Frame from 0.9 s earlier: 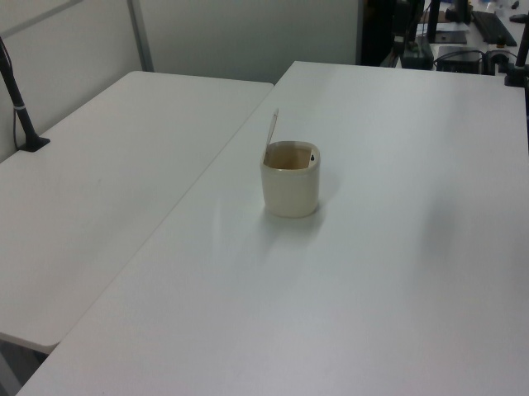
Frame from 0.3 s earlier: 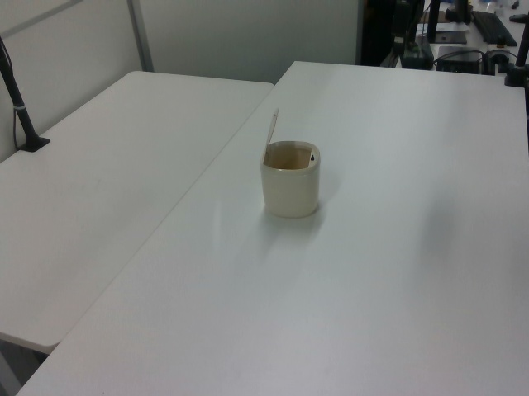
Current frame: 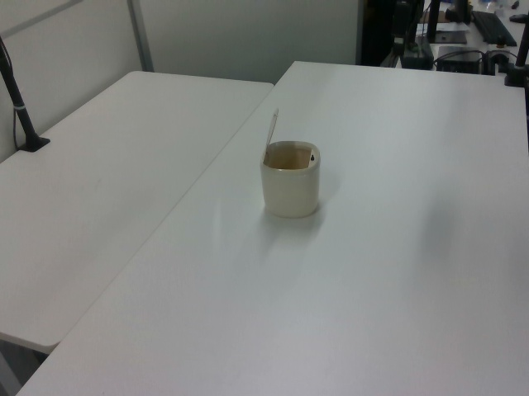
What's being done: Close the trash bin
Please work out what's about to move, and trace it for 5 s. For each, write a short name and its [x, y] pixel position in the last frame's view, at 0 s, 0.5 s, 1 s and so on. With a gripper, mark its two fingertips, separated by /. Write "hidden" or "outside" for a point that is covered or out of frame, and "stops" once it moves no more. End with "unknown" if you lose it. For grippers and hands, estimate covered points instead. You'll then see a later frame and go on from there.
cream trash bin lid: [270, 135] [270, 135] [270, 135] [270, 135] [270, 135] [270, 135] [271, 135] [284, 144] [289, 152] stops
gripper: [409, 43]/[398, 55] [379, 53]/[373, 67] [333, 79]/[326, 84] [281, 86]/[280, 86] [261, 101]/[261, 101] [263, 105]/[263, 105] [269, 116]/[269, 116] [291, 130]/[291, 130] [302, 148]/[302, 148] [303, 152]/[303, 152] [317, 123]/[317, 123]

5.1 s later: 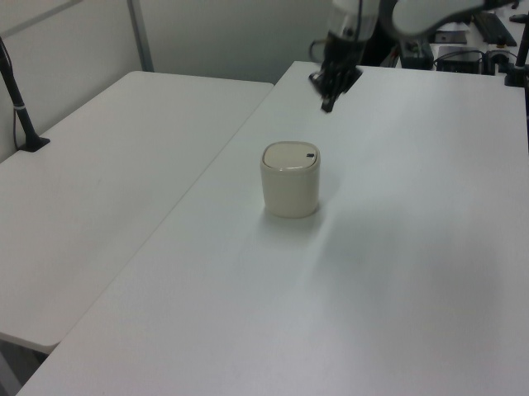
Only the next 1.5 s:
gripper: [325, 112]/[325, 112] [397, 60]/[390, 64] [420, 46]/[407, 59] [408, 48]/[400, 62]

